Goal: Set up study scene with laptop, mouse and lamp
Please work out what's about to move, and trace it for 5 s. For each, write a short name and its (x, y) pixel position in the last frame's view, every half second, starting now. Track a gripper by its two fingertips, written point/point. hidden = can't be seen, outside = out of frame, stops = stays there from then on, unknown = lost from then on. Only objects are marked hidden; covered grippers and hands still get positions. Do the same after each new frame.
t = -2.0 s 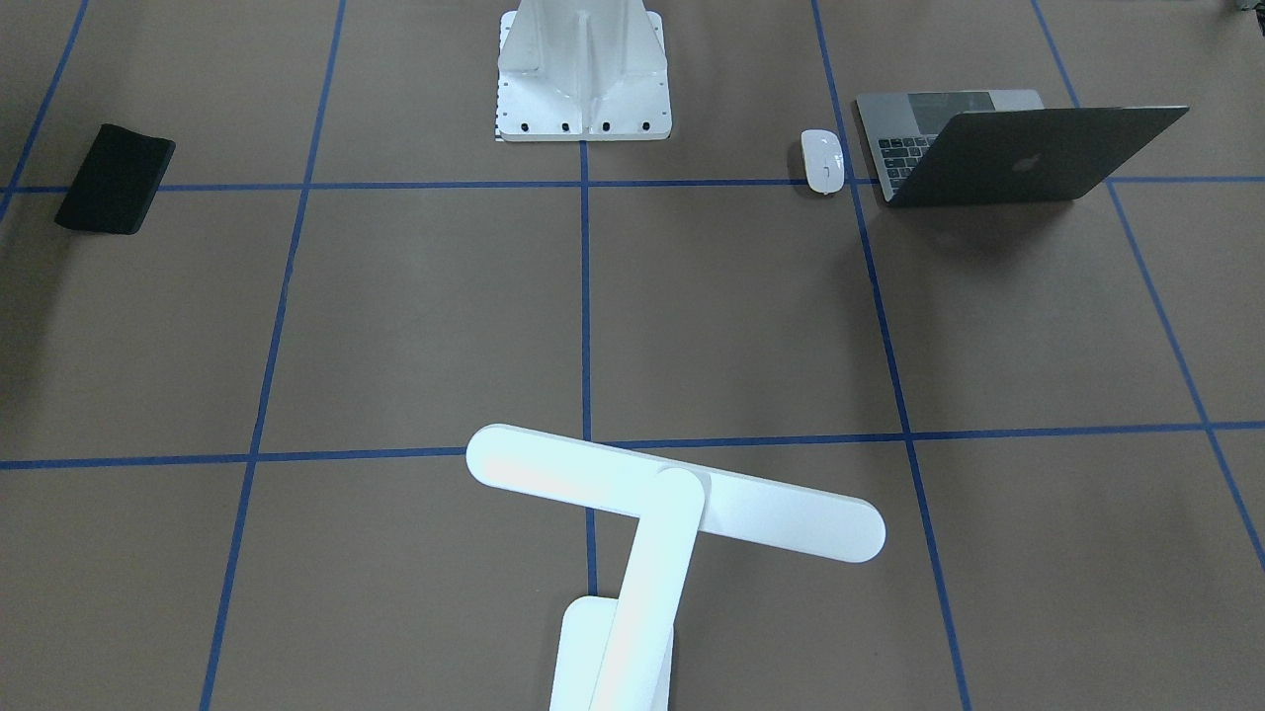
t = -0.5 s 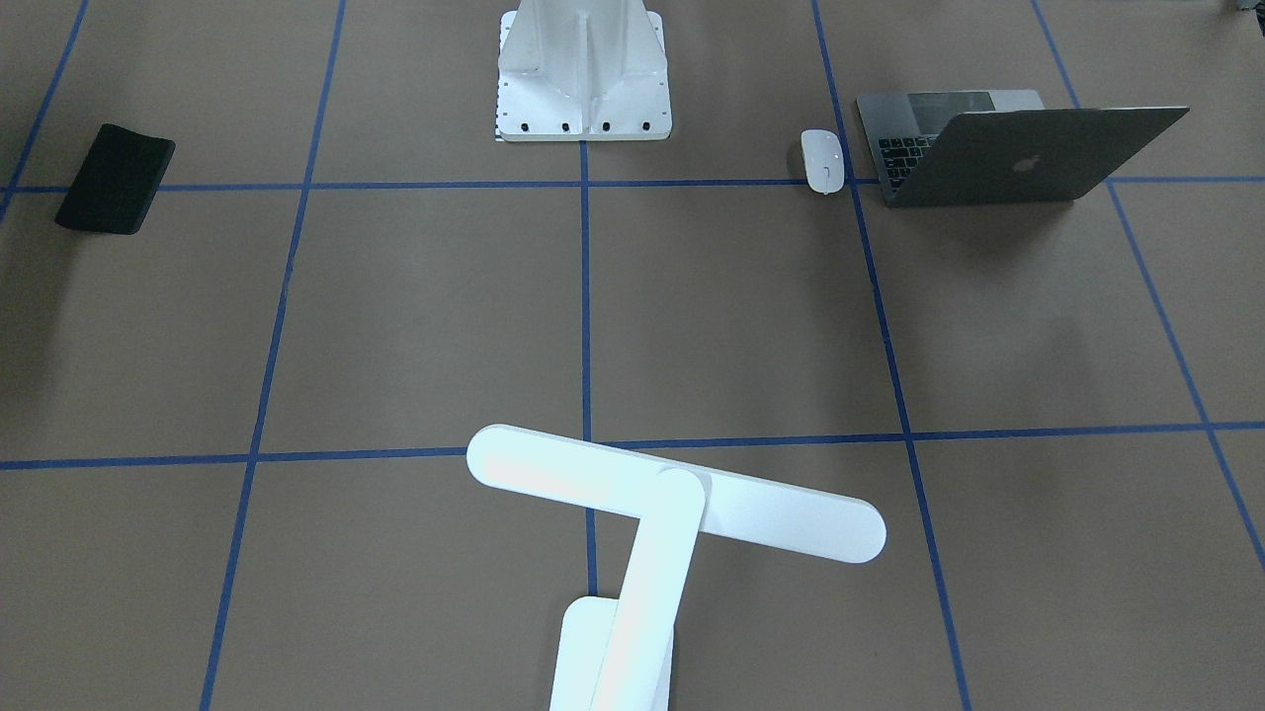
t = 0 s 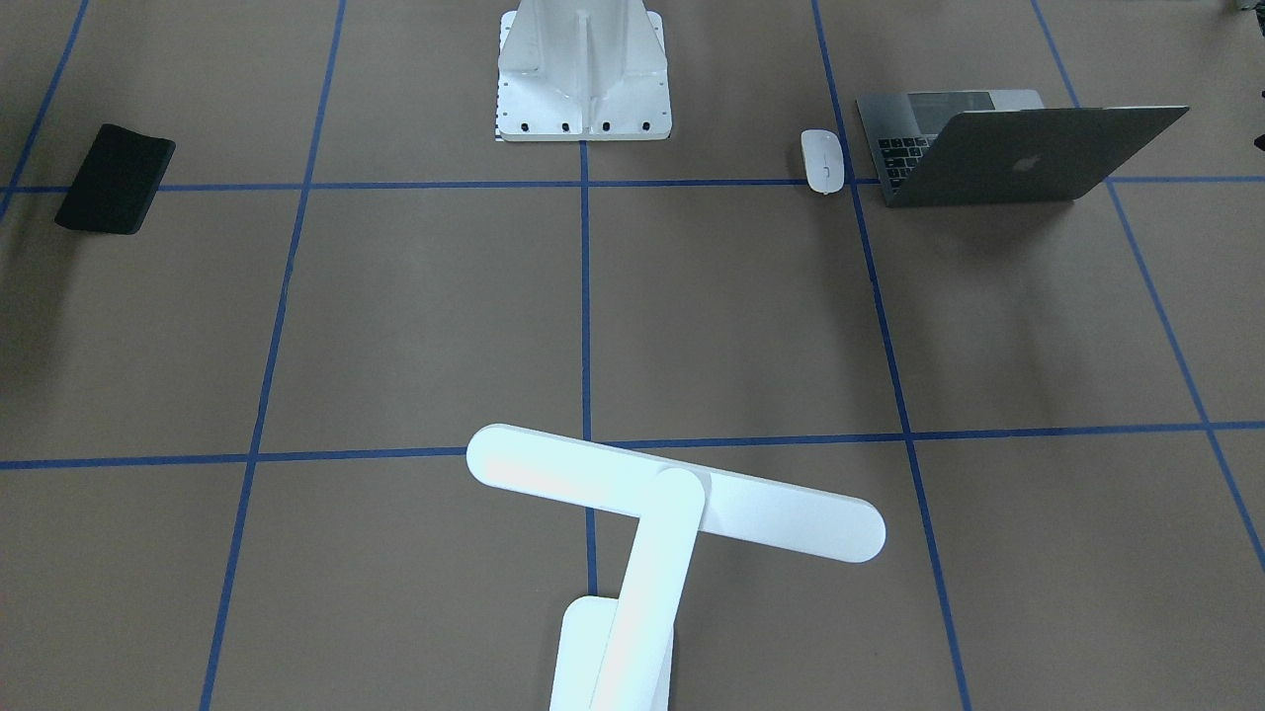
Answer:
grey laptop: (1004, 150) (1004, 150) (1004, 150) (1004, 150) (1004, 150) (1004, 150) (1004, 150) (1004, 146) (996, 140) (986, 135) (953, 151)
robot's left gripper: outside/(1260, 145) (1246, 93)/(1252, 143) (1211, 98)/(1222, 150) (1188, 87)/(1199, 140) (1151, 91)/(1162, 146) (1096, 95)/(1107, 151) (1043, 113)/(1054, 166) (1030, 138)/(1032, 153) (1021, 132)/(1022, 136) (1010, 126)/(1010, 130) (984, 139)/(984, 143)

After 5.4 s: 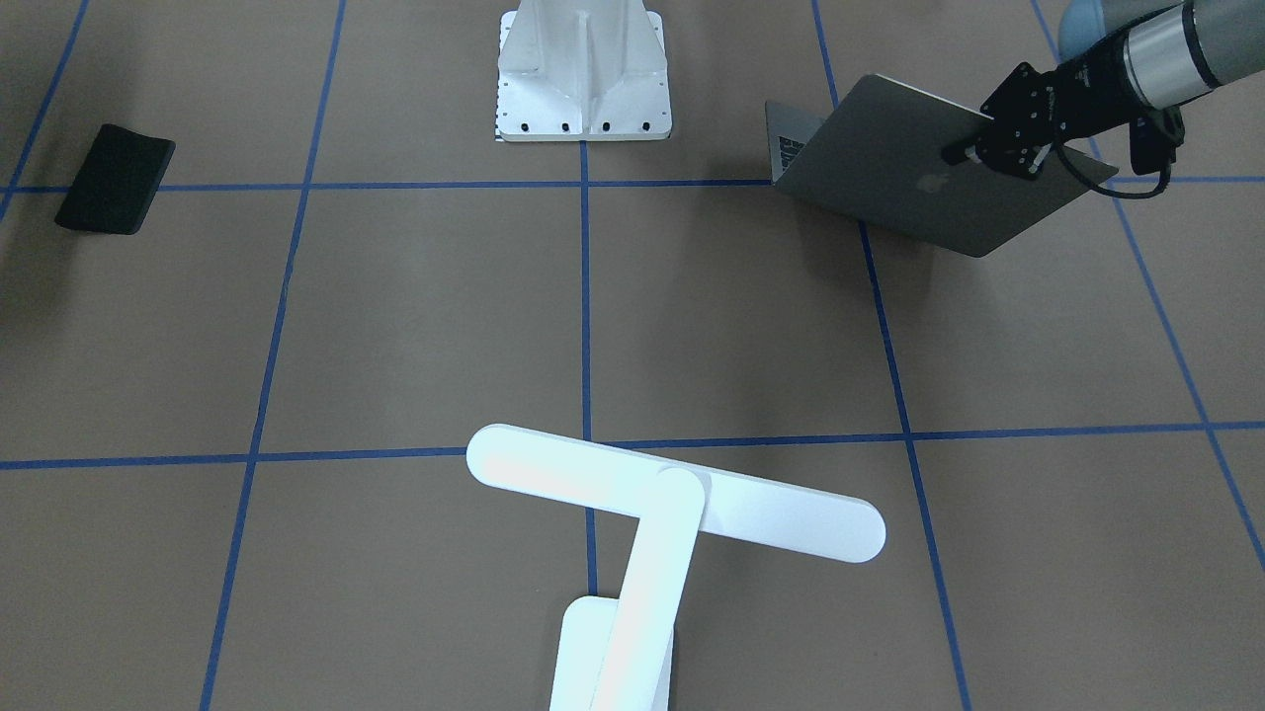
grey laptop: (925, 164) (878, 201) (830, 239) (765, 302) (703, 368) (673, 418) (644, 467) (635, 479) (626, 491) stops
robot's left gripper: (944, 156)/(944, 160) (896, 177)/(896, 182) (838, 223)/(838, 229) (771, 286)/(771, 291) (690, 357)/(690, 362) (661, 406)/(661, 410) (636, 467)/(636, 471) (623, 503)/(623, 507) (642, 462)/(640, 498) (767, 363)/(762, 419) (927, 307)/(914, 349)

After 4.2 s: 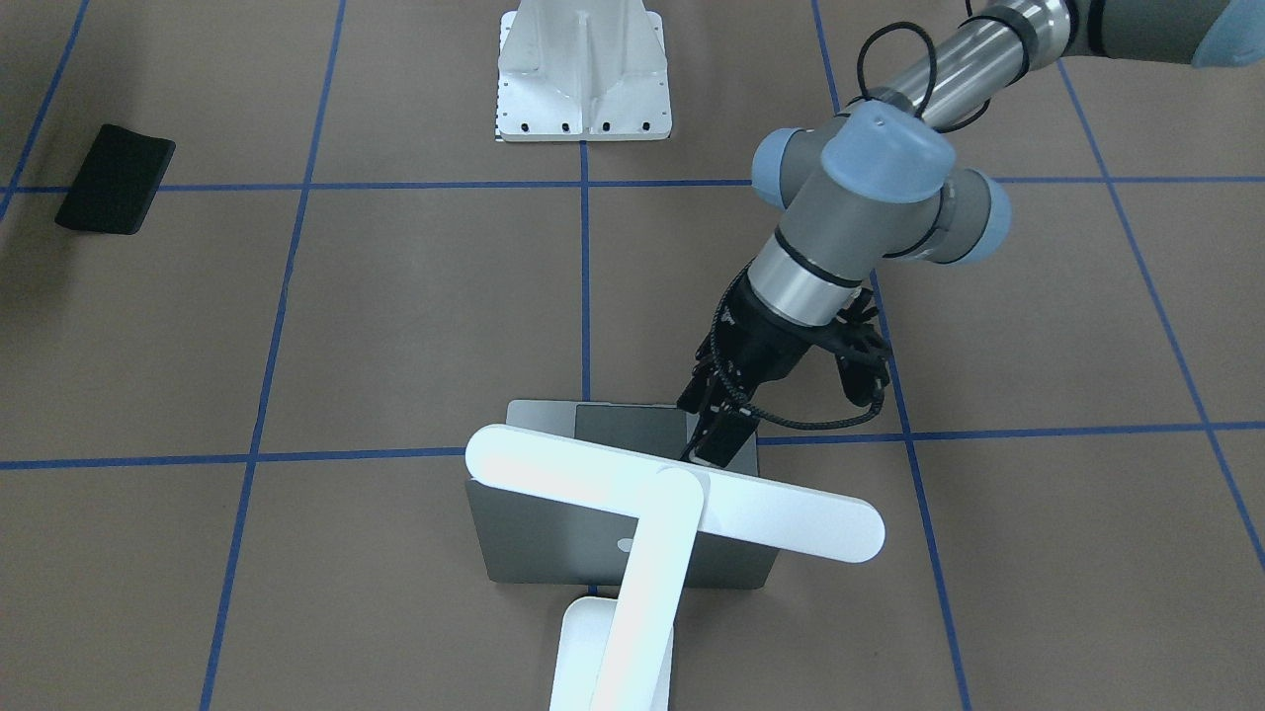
black mouse pad: (115, 180) (115, 180) (115, 180) (115, 180) (115, 180) (115, 180) (120, 179) (129, 176) (144, 197) (161, 227) (177, 258)
robot's left gripper: (681, 422)/(678, 473) (830, 334)/(824, 386) (960, 294)/(939, 326) (960, 266)/(931, 284) (953, 250)/(920, 260) (945, 234)/(909, 238) (944, 233)/(907, 235) (943, 232)/(906, 234) (944, 232)/(905, 232) (983, 256)/(939, 255) (1031, 291)/(984, 289)
robot's right gripper: outside outside outside outside (50, 176)/(16, 190) (80, 175)/(44, 191) (115, 186)/(77, 202) (121, 191)/(89, 203) (117, 202)/(116, 202) (125, 217)/(124, 218) (148, 250)/(146, 251)

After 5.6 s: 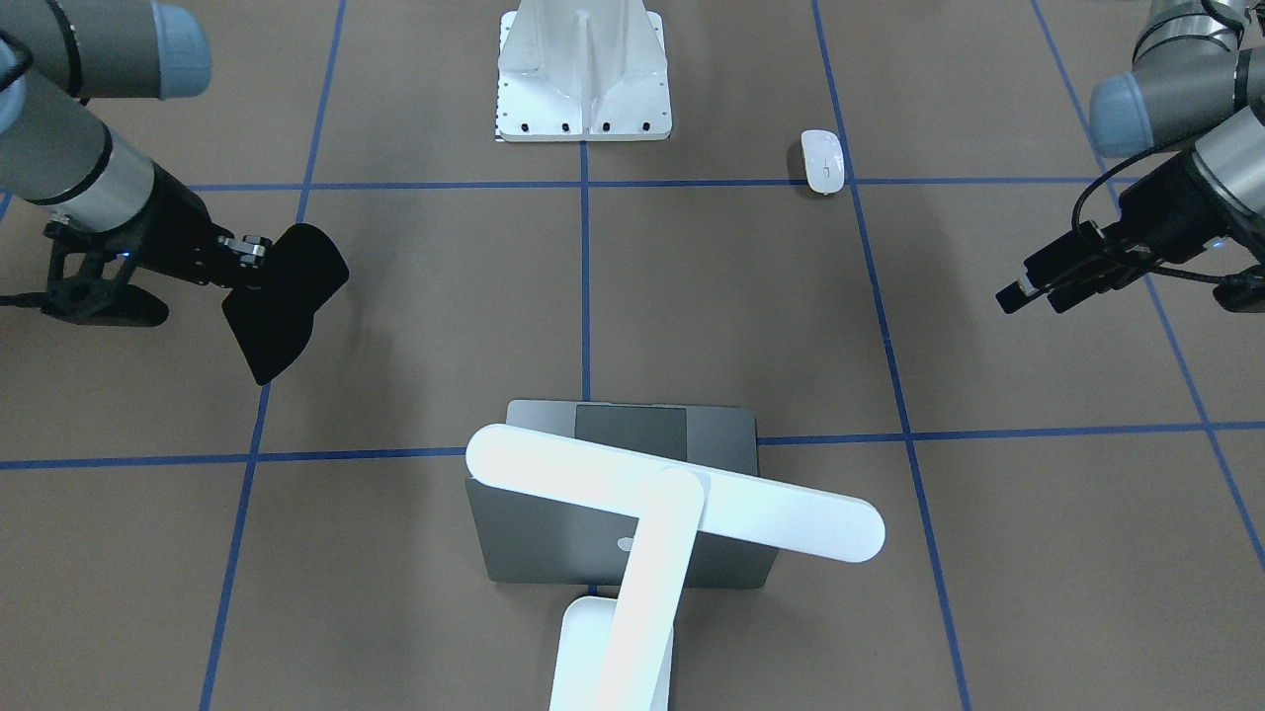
black mouse pad: (283, 300) (341, 305) (383, 340) (415, 391) stops
robot's left gripper: (1052, 307)/(1004, 305) (1056, 306)/(1008, 305) (1057, 305)/(1009, 304) (1056, 306)/(1009, 305) (1058, 311)/(1010, 314) (988, 288)/(935, 292) (898, 236)/(843, 240) (850, 179)/(793, 182) (845, 155)/(787, 156) (864, 157)/(806, 158) (863, 159)/(804, 160)
robot's right gripper: (260, 293)/(259, 292) (333, 293)/(332, 293) (363, 308)/(362, 308) (391, 320)/(340, 315) (403, 318)/(313, 310) (372, 309)/(285, 300) (306, 284)/(220, 280) (269, 278)/(182, 278) (260, 279)/(172, 279) stops

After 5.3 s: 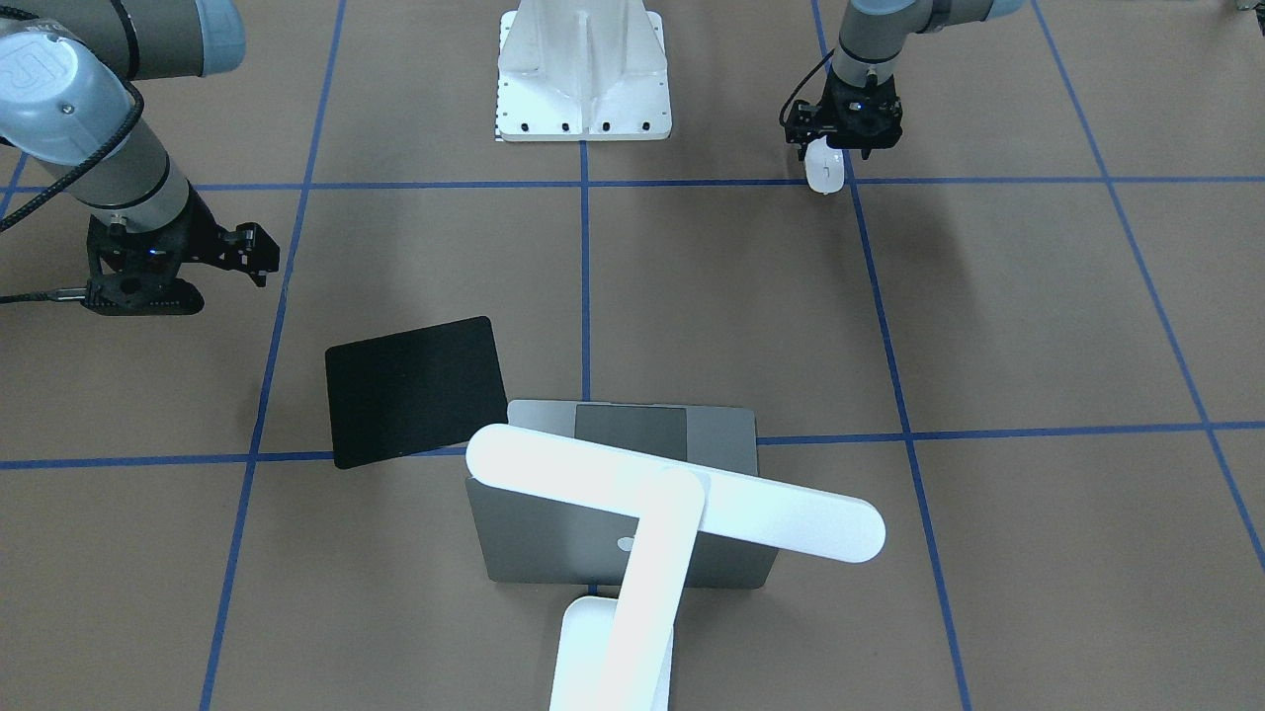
white mouse: (822, 160) (825, 162) (828, 164) (829, 166) (772, 190) (714, 213) (640, 246) (553, 286) (466, 327) (443, 329) (441, 346)
robot's left gripper: (861, 158)/(803, 159) (862, 163)/(805, 164) (858, 165)/(806, 166) (845, 166)/(808, 166) (801, 185)/(763, 182) (733, 216)/(693, 209) (664, 239)/(621, 234) (562, 278)/(516, 276) (485, 328)/(437, 330) (465, 341)/(418, 344) (465, 324)/(399, 326)
robot's right gripper: (258, 280)/(170, 280) (259, 280)/(171, 280) (258, 280)/(171, 281) (259, 280)/(171, 281) (254, 281)/(166, 281) (201, 302)/(108, 307) (85, 334)/outside outside outside outside outside

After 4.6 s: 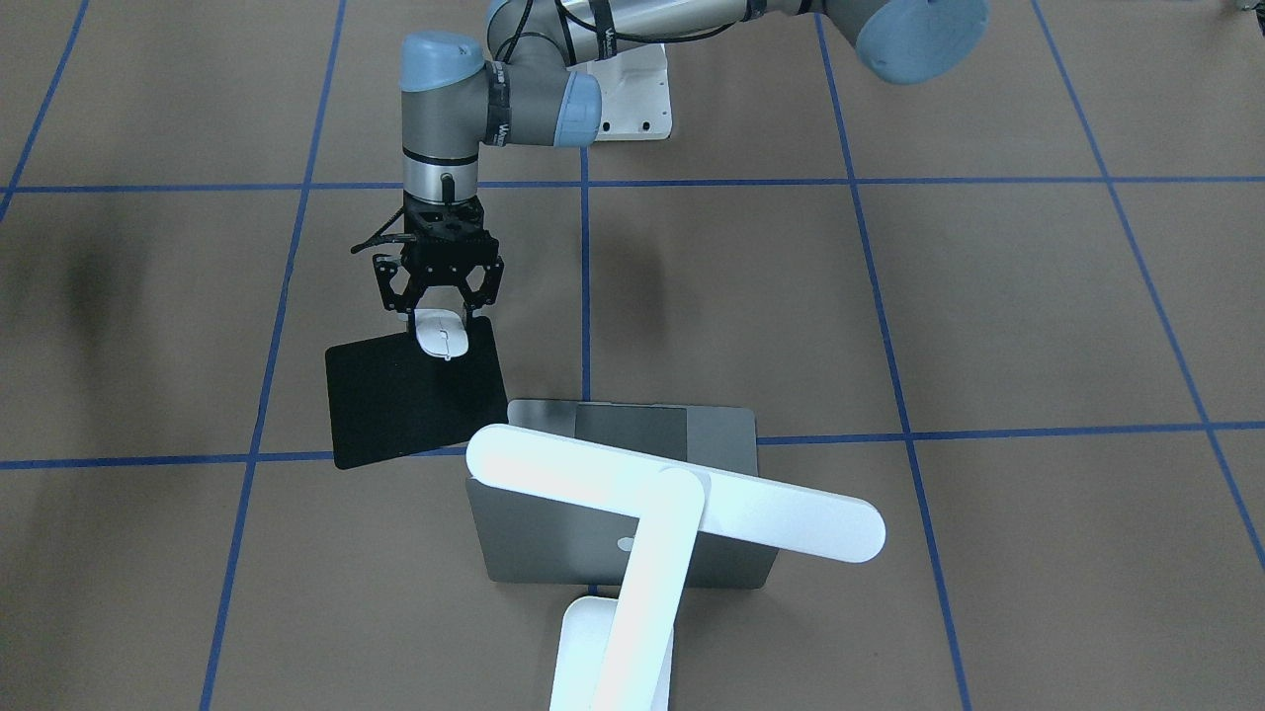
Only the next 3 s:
white mouse: (441, 328) (441, 352) stops
robot's left gripper: (464, 338)/(417, 341) (466, 319)/(393, 319) (567, 291)/(490, 291) (766, 321)/(684, 325) (1041, 371)/(953, 372) outside/(1206, 364) outside

